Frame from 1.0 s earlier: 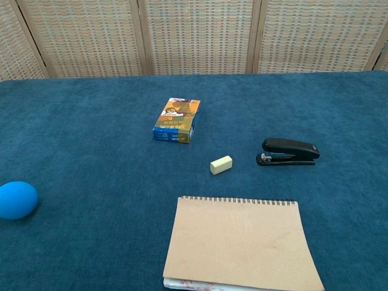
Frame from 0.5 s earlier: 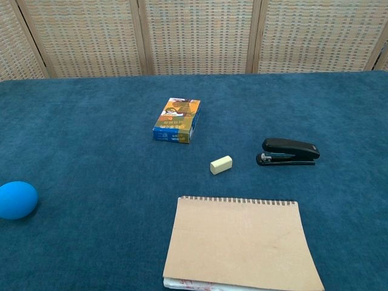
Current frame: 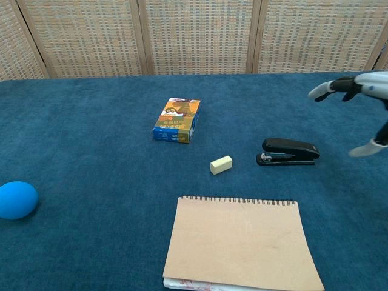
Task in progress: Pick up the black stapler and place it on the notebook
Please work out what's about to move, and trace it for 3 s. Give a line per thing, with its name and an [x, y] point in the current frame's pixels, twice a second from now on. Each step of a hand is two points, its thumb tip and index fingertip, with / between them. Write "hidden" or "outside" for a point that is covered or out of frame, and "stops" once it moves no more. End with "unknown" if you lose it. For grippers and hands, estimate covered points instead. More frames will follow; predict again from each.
black stapler: [289, 152] [289, 152] [284, 149] [279, 138] [263, 185] [238, 221] [230, 238]
five-fingered robot hand: [351, 153]/[310, 96] [308, 164]/[284, 132] [297, 160]/[284, 133] [294, 151]/[281, 122] [281, 193]/[261, 166] [260, 225]/[232, 201] [256, 238]/[216, 213]

